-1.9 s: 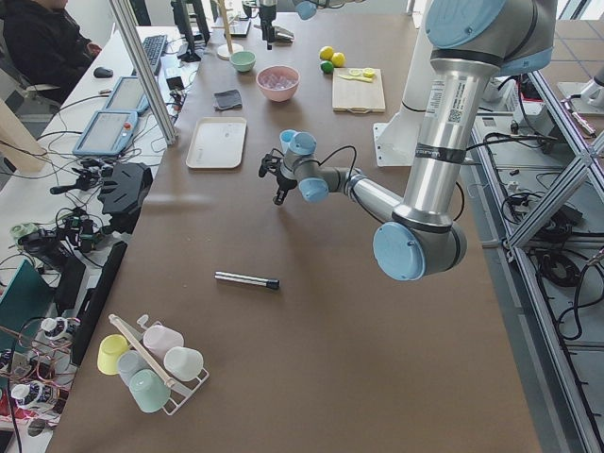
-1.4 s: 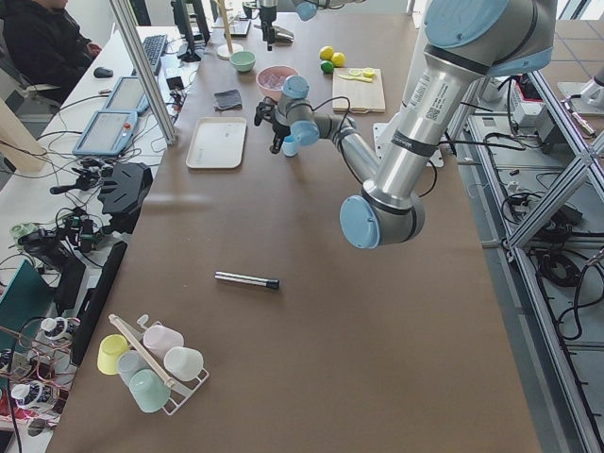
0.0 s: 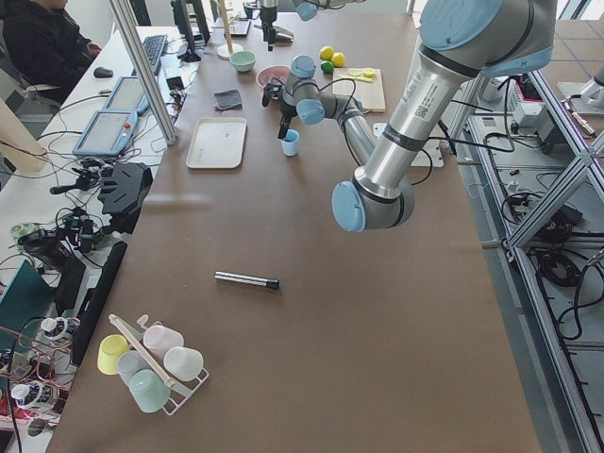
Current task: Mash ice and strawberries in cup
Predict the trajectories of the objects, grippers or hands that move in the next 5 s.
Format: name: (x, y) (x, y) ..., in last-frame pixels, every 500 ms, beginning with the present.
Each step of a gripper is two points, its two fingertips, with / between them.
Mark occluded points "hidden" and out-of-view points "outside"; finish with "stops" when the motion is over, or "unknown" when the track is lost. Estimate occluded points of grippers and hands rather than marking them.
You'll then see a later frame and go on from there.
steel muddler with black tip: (247, 280) (247, 280) (247, 280) (247, 280) (247, 280) (247, 280) (247, 280) (244, 275) (240, 270) (226, 220) (223, 166)
robot's left gripper: (281, 139)/(285, 122) (233, 190)/(241, 171) (219, 253)/(227, 230) (213, 283)/(220, 260) (216, 287)/(223, 263) (221, 287)/(228, 264) (232, 294)/(239, 271) (237, 289)/(242, 272) (235, 278)/(237, 271) (206, 228)/(209, 221) (225, 159)/(227, 153)
robot's right gripper: (271, 54)/(267, 45) (272, 54)/(268, 45) (273, 54)/(269, 46) (276, 39)/(271, 31) (291, 21)/(285, 14) (300, 15)/(293, 8) stops

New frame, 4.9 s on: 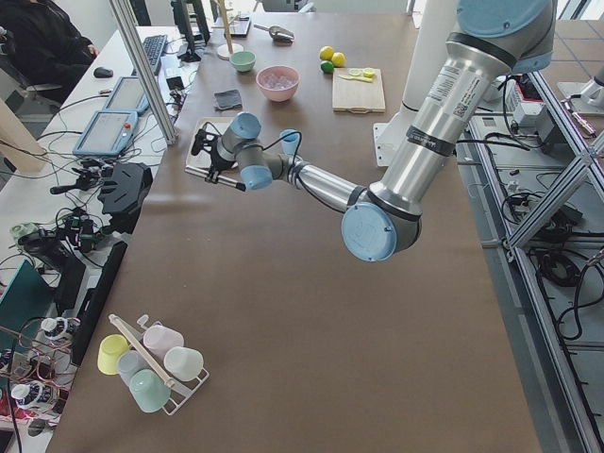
steel muddler with black tip: (215, 178) (247, 131) (267, 105) (269, 115) (272, 120) (275, 121) (274, 120) (274, 120) (273, 122) (249, 127) (233, 144)
robot's left gripper: (213, 174)/(215, 168) (252, 127)/(254, 122) (260, 105)/(261, 100) (260, 122)/(261, 117) (268, 122)/(269, 117) (268, 120)/(269, 116) (264, 107)/(266, 102) (267, 121)/(269, 116) (270, 123)/(271, 119) (255, 112)/(257, 107) (214, 144)/(217, 138)

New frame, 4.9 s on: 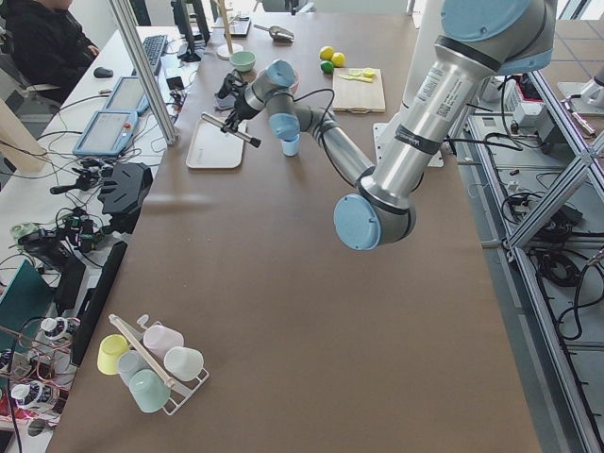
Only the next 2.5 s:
steel muddler with black tip: (231, 130) (237, 185) (242, 240) (247, 282) (249, 291) (251, 300)
robot's left gripper: (225, 130)/(227, 125) (206, 206)/(209, 199) (223, 266)/(225, 259) (240, 287)/(242, 279) (224, 280)/(231, 257) (198, 278)/(205, 248)

